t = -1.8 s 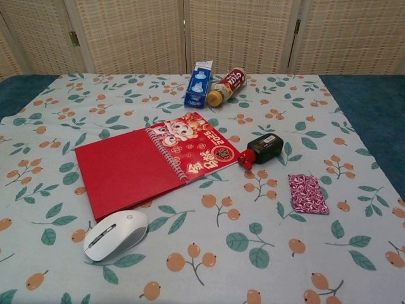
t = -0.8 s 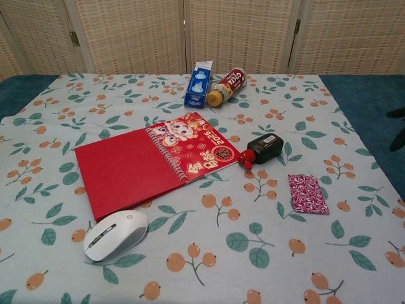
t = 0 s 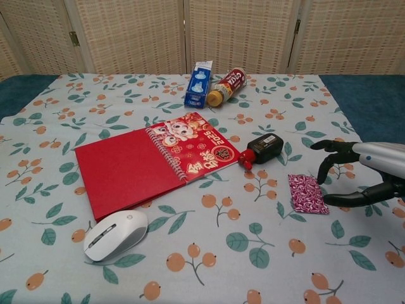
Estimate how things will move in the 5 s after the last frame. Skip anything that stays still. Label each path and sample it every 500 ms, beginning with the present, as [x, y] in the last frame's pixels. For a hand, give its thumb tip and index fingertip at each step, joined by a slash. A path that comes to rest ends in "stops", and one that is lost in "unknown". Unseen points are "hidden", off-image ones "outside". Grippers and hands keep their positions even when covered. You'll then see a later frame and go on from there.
magenta patterned playing card: [308, 194] [308, 194] [309, 194] [330, 196] [363, 198] stops
magenta patterned playing card: [308, 194] [308, 194] [308, 194] [315, 194] [325, 195] [325, 195] [325, 195] [325, 195] [324, 192] [323, 188] [323, 188]
right robot hand: [323, 199]/[320, 184] [302, 205]/[302, 189] [299, 208]/[300, 193] [320, 211]/[322, 196] [352, 214]/[352, 198] [340, 201]/[340, 186] [330, 202]/[329, 186] [333, 229]/[328, 208] [336, 234]/[331, 211] [331, 212]/[325, 185] [334, 207]/[320, 163]

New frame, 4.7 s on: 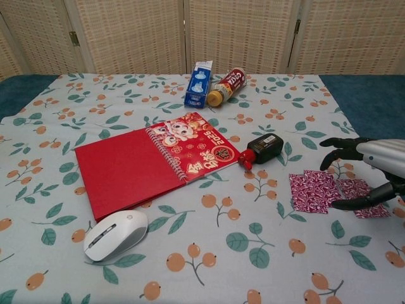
magenta patterned playing card: [323, 188] [323, 188] [323, 188] [321, 181] [318, 172] [313, 166] [311, 163] [311, 161] [310, 158] stops
right robot hand: [331, 204]/[321, 170] [336, 208]/[318, 158] [329, 207]/[313, 159] [325, 198]/[310, 152] [321, 189]/[308, 145] [318, 178]/[307, 136] [317, 177]/[306, 134] [314, 175]/[303, 134] [311, 171]/[300, 130] [319, 195]/[302, 149] [315, 211]/[297, 165]

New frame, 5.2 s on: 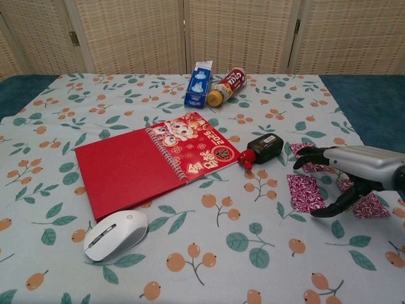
magenta patterned playing card: [306, 193] [306, 193] [306, 193] [309, 192] [326, 190] [354, 188] [360, 198] stops
right robot hand: [311, 213]/[294, 168] [309, 214]/[295, 174] [307, 214]/[294, 175] [311, 214]/[296, 173] [329, 211]/[312, 170] [357, 209]/[338, 166] [365, 218]/[343, 177] [365, 217]/[345, 176] [367, 218]/[345, 176] [367, 214]/[343, 170] [354, 182]/[333, 141]

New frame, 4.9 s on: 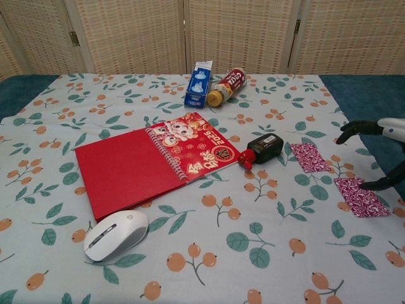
magenta patterned playing card: [309, 157] [309, 157] [309, 157] [308, 157] [308, 156] [311, 155] [327, 159] [357, 183] [360, 192] [360, 195] [359, 195]
right robot hand: [359, 186]/[337, 144] [330, 169]/[313, 134] [317, 171]/[302, 139] [314, 170]/[299, 140] [312, 171]/[298, 141] [316, 169]/[304, 140] [335, 174]/[321, 143] [369, 201]/[348, 164] [370, 212]/[348, 171] [372, 216]/[348, 175] [370, 215]/[346, 174]

